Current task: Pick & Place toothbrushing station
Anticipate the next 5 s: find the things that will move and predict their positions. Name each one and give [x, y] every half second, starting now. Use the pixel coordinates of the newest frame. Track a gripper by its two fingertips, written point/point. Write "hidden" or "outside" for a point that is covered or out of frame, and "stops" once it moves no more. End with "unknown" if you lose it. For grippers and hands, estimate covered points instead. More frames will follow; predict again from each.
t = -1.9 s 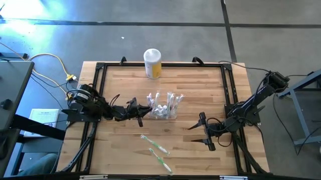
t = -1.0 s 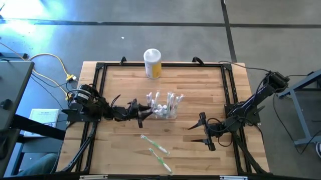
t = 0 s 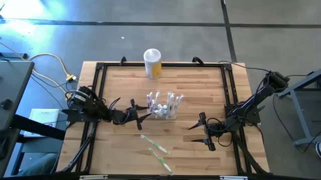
robot's left gripper: [150, 108]/[151, 114] [143, 116]/[145, 122] [141, 131]/[141, 137] [139, 139]/[138, 145] [141, 134]/[140, 140] [143, 132]/[141, 138] [145, 134]/[142, 139] [146, 134]/[144, 140] [149, 136]/[147, 141] [148, 139]/[147, 140] [150, 137]/[150, 137]
robot's right gripper: [191, 140]/[188, 130] [189, 141]/[186, 131] [180, 139]/[178, 129] stops

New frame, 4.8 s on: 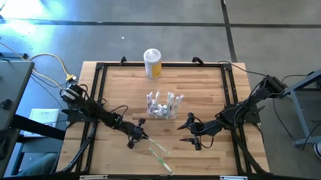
green and white wrapped toothbrush: [156, 143] [161, 143] [165, 143] [167, 140] [169, 138] [170, 137] [170, 138] [170, 138] [170, 138] [170, 138] [173, 136]
robot's left gripper: [148, 138]/[148, 139] [154, 135]/[154, 136] [163, 138]/[163, 138] [165, 135]/[165, 134] [166, 135]/[166, 134] [166, 135]/[166, 135] [166, 135]/[166, 135] [167, 137]/[165, 136] [167, 137]/[165, 136] [167, 136]/[164, 135] [162, 134]/[159, 133]
robot's right gripper: [179, 139]/[177, 130] [178, 139]/[178, 130] [175, 140]/[174, 131] [169, 139]/[168, 131] [169, 139]/[167, 130] [167, 142]/[165, 134] [166, 140]/[166, 138] stops

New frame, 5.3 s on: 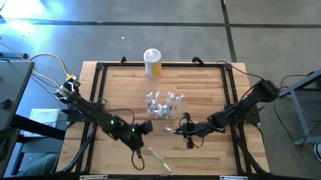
green and white wrapped toothbrush: [176, 133] [195, 120] [191, 118] [181, 111] [173, 106] [171, 105] stops
robot's left gripper: [153, 128]/[150, 130] [134, 133]/[131, 135] [134, 127]/[131, 130] [141, 123]/[139, 127] [146, 122]/[144, 126] [147, 122]/[146, 126] [148, 120]/[147, 124] [148, 120]/[147, 124] [147, 125]/[146, 129] [152, 137]/[151, 141] [157, 141]/[156, 145]
robot's right gripper: [173, 133]/[173, 132] [193, 120]/[193, 119] [188, 120]/[188, 120] [177, 111]/[177, 110] [171, 105]/[171, 105] [170, 107]/[170, 107] [170, 112]/[170, 111] [171, 114]/[173, 108] [176, 115]/[179, 108] [182, 123]/[186, 116] [185, 125]/[188, 118]

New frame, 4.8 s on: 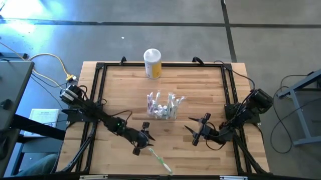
green and white wrapped toothbrush: [161, 161] [161, 161] [161, 161] [161, 161] [161, 160] [162, 158] [162, 157] [167, 153] [172, 149] [175, 145] [176, 144]
robot's left gripper: [155, 141]/[154, 145] [156, 143]/[155, 147] [155, 144]/[153, 149] [152, 143]/[149, 149] [156, 148]/[152, 153] [155, 150]/[152, 154] [154, 150]/[153, 151] [161, 140]/[160, 141] [168, 142]/[167, 142] [170, 138]/[169, 138] [171, 137]/[170, 138]
robot's right gripper: [185, 125]/[188, 118] [185, 126]/[188, 118] [185, 125]/[188, 118] [185, 125]/[188, 118] [184, 126]/[187, 120] [184, 127]/[187, 120] [184, 130]/[186, 123] [182, 143]/[181, 135] [179, 143]/[177, 136] [171, 142]/[170, 135] [172, 143]/[171, 136]

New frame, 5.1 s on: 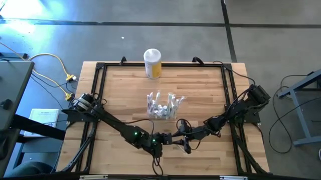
green and white wrapped toothbrush: [176, 143] [176, 143] [177, 143] [177, 134] [174, 127] [170, 115] [168, 112] stops
robot's left gripper: [171, 137]/[170, 138] [170, 139]/[169, 139] [172, 139]/[167, 139] [156, 117]/[153, 124] [142, 119]/[139, 126] [136, 117]/[133, 124] stops
robot's right gripper: [172, 142]/[172, 137] [172, 140]/[172, 139] [172, 140]/[172, 140] [173, 139]/[173, 139] [171, 126]/[171, 125] [166, 111]/[166, 110] [168, 111]/[168, 110] [166, 112]/[166, 111] [166, 115]/[166, 112] [169, 117]/[171, 109] [179, 122]/[179, 114]

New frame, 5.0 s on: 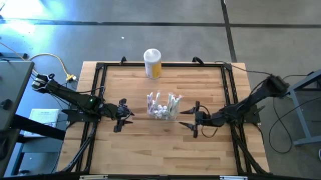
robot's left gripper: [134, 115]/[133, 122] [131, 115]/[129, 122] [126, 116]/[126, 118] [126, 117]/[126, 117] [126, 116]/[126, 116] [126, 115]/[126, 115] [125, 121]/[125, 122] [128, 115]/[128, 115] stops
robot's right gripper: [179, 122]/[179, 114] [192, 124]/[192, 124] [197, 127]/[197, 127] [199, 125]/[199, 125] [198, 119]/[198, 119] [201, 114]/[201, 114] stops

